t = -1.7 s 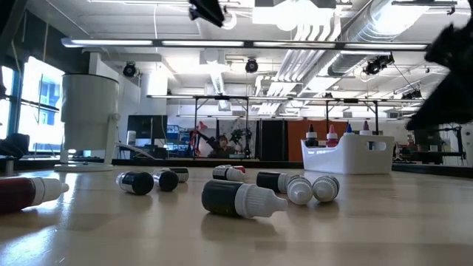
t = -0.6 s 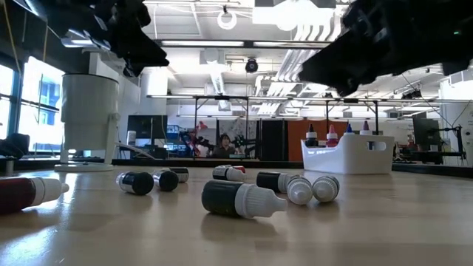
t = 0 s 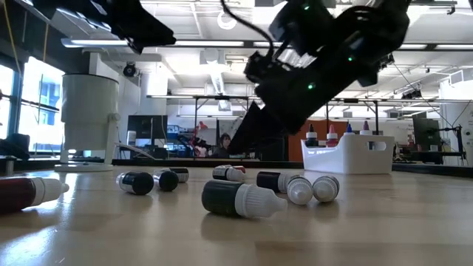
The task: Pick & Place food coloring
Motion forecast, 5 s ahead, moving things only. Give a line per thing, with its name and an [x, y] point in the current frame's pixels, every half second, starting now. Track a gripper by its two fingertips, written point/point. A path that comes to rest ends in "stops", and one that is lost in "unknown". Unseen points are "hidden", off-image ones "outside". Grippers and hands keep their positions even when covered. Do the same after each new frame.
black dropper bottle with white cap: [229, 174] [237, 167] [245, 160] [316, 91] hidden hidden hidden hidden hidden hidden hidden
dark purple dropper bottle: [279, 183] [279, 183] [279, 183] [279, 183] [279, 183] [279, 183] [279, 183] [279, 183] [285, 177] [295, 167] hidden
robot's left gripper: [176, 39]/[174, 32] [175, 37]/[173, 30] [175, 37]/[173, 30] [175, 38]/[173, 31] [177, 55]/[175, 49] [180, 60]/[179, 54] [180, 61]/[179, 55] [180, 60]/[179, 55] [180, 59]/[178, 53] [181, 58]/[180, 52] [185, 49]/[184, 43]
robot's right gripper: [225, 151]/[229, 151] [228, 179]/[231, 177] [233, 160]/[234, 159] [318, 93]/[320, 92] [336, 141]/[339, 140] [324, 135]/[328, 134] [274, 92]/[275, 97] [266, 151]/[266, 157] [272, 192]/[273, 192] [277, 143]/[277, 144] [335, 116]/[336, 114]

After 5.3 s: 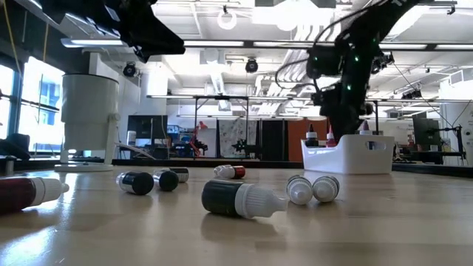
red dropper bottle: [231, 172] [231, 172] [231, 172] [231, 172] [231, 172] [232, 172] [258, 170] [298, 167] stops
robot's left gripper: [185, 49]/[184, 42] [186, 47]/[185, 40] [187, 64]/[187, 58] [194, 53]/[194, 46] [194, 54]/[194, 47] [194, 53]/[194, 46] [194, 53]/[194, 46] [194, 53]/[194, 45] [192, 60]/[193, 53] [210, 119]/[215, 115] [225, 154]/[233, 153]
robot's right gripper: [339, 148]/[340, 147] [334, 147]/[337, 146] [285, 91]/[285, 93] [246, 102]/[244, 106] [223, 165]/[222, 165] [239, 182]/[238, 180] [237, 140]/[239, 140] [321, 98]/[322, 97] [297, 118]/[299, 118] [283, 116]/[285, 117] [331, 82]/[333, 83]

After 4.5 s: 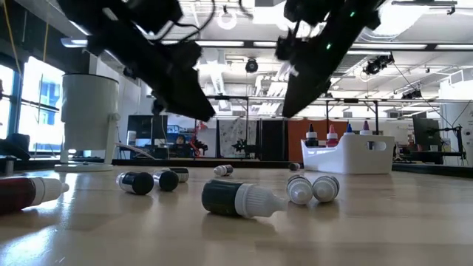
dark dropper bottle with white cap: [223, 171] [226, 170] [228, 170] [244, 152] [306, 92] [321, 125] hidden hidden hidden hidden hidden
robot's left gripper: [210, 119]/[215, 115] [225, 154]/[233, 153] [219, 175]/[227, 175] [246, 162]/[251, 161] [304, 94]/[309, 91] [325, 128]/[331, 127] [322, 140]/[331, 137] [308, 145]/[316, 146] [290, 133]/[297, 134] [278, 140]/[285, 142] [285, 142]/[292, 142]
robot's right gripper: [283, 116]/[285, 117] [331, 82]/[333, 83] [371, 117]/[372, 116] [417, 150]/[418, 150] [456, 184]/[457, 184] [451, 180]/[452, 180] [431, 171]/[432, 171] stops

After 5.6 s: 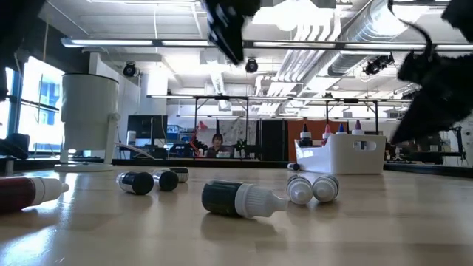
white-capped dropper bottle: [326, 188] [326, 188] [326, 188] [326, 188] [333, 189] [324, 189] [297, 118] [312, 80] [324, 134] hidden hidden
black dropper bottle with white cap: [299, 190] [299, 190] [299, 190] [299, 190] [298, 190] [271, 188] stops
robot's left gripper: [239, 67]/[242, 65] [175, 14]/[176, 12] [143, 70]/[143, 67] [146, 69]/[146, 65] [148, 68]/[147, 64] [151, 66]/[151, 61] stops
robot's right gripper: [391, 143]/[391, 143] [337, 77]/[337, 78] [294, 48]/[290, 53] [328, 154]/[308, 159] [341, 197]/[319, 196] [320, 219]/[305, 217] [284, 124]/[276, 127] [307, 79]/[310, 78] [317, 135]/[318, 134] [266, 57]/[264, 63] [280, 89]/[261, 97]

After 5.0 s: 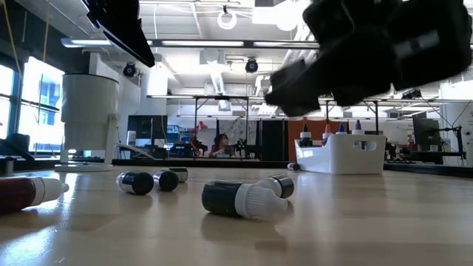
black dropper bottle with white cap: [271, 188] [268, 189] [251, 150] [232, 101] [194, 177] [192, 177] [190, 177] [197, 171] [259, 116] hidden hidden
dark labelled dropper bottle: [174, 175] [174, 175] [174, 175] [174, 175] [170, 175] [161, 175] [152, 174] [150, 174] [149, 174] stops
robot's right gripper: [280, 89]/[261, 97] [264, 186]/[237, 188] [245, 228]/[229, 224] [219, 88]/[213, 92] [269, 38]/[269, 39] [204, 117]/[203, 119] [168, 190]/[170, 187] [175, 193]/[176, 192] [231, 104]/[232, 103] [332, 123]/[333, 122] [330, 148]/[332, 147]

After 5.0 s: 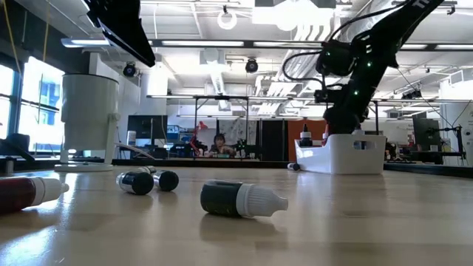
white plastic basket: [341, 154] [341, 154] [341, 154] [348, 154] stops
robot's right gripper: [330, 148]/[332, 147] [278, 93]/[280, 93] [280, 154]/[282, 152] [311, 159]/[313, 157] [291, 158]/[293, 157] [294, 159]/[296, 158] [277, 132]/[279, 132] [281, 134]/[286, 133] [287, 154]/[291, 152] [293, 169]/[298, 165] [292, 169]/[295, 167]

